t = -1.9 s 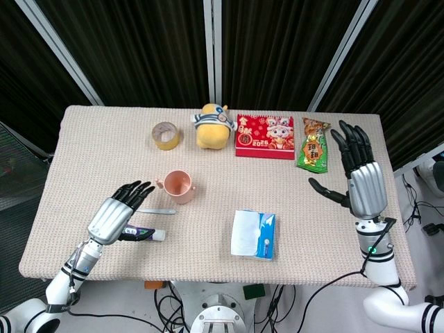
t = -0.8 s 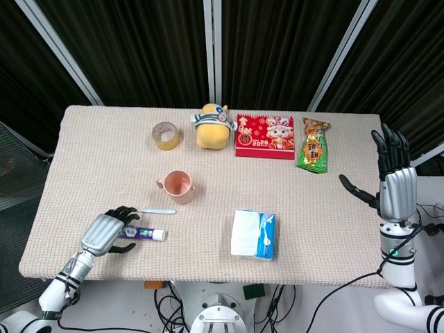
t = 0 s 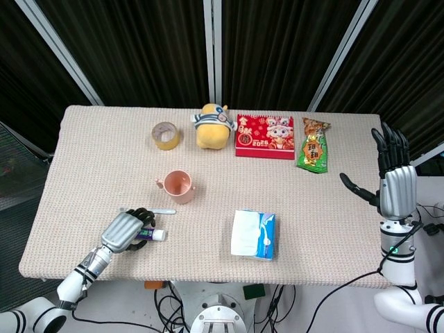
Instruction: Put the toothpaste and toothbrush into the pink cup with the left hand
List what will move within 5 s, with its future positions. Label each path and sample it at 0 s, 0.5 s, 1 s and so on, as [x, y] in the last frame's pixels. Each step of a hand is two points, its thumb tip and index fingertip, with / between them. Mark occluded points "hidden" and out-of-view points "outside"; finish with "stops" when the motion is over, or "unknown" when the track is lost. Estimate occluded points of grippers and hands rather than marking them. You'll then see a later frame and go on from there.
purple toothpaste tube with white cap: [141, 233] [142, 234] [136, 224] [137, 205] [132, 164] [166, 171] [172, 177] [175, 180] [176, 185] stops
left robot hand: [146, 241]/[154, 225] [148, 237]/[152, 230] [142, 227]/[145, 217] [133, 210]/[133, 198] [132, 169]/[132, 153] [164, 174]/[162, 157] [171, 180]/[169, 163] [173, 185]/[173, 169] [176, 189]/[178, 174] [177, 190]/[180, 173] [178, 191]/[182, 173]
right robot hand: [341, 173]/[373, 129] [345, 175]/[377, 131] [347, 176]/[382, 133] [354, 177]/[393, 136] [361, 176]/[403, 136] [365, 177]/[409, 137] [364, 179]/[405, 139] [363, 180]/[403, 141] [359, 180]/[398, 142] stops

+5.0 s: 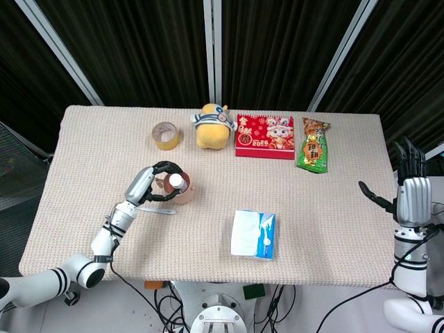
left robot hand: [178, 191]/[182, 173] [176, 189]/[176, 171] [176, 189]/[174, 172] [178, 193]/[176, 175] [176, 191]/[177, 169] [157, 174]/[155, 144] [129, 193]/[130, 164] [142, 212]/[147, 192] [149, 218]/[155, 204] [152, 217]/[156, 206] [153, 214]/[155, 207]
right robot hand: [359, 182]/[396, 143] [360, 182]/[396, 143] [359, 182]/[395, 143] [359, 182]/[395, 142] [359, 182]/[395, 142] [361, 182]/[398, 142] [364, 181]/[403, 142] [365, 182]/[405, 143] stops

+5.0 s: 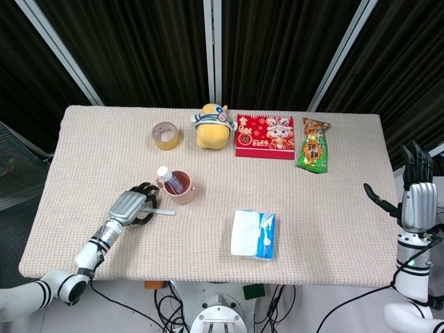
pale grey toothbrush: [148, 210] [148, 210] [136, 199] [114, 180] [104, 142] [146, 138] [168, 157] [182, 171] [187, 177] [187, 178] [189, 182]
left robot hand: [153, 214]/[155, 207] [153, 212]/[154, 207] [139, 201]/[140, 195] [115, 182]/[115, 174] [105, 145]/[101, 136] [147, 141]/[144, 131] [168, 159]/[167, 149] [182, 171]/[182, 163] [188, 176]/[189, 169] [188, 178]/[189, 170] [183, 178]/[188, 167]

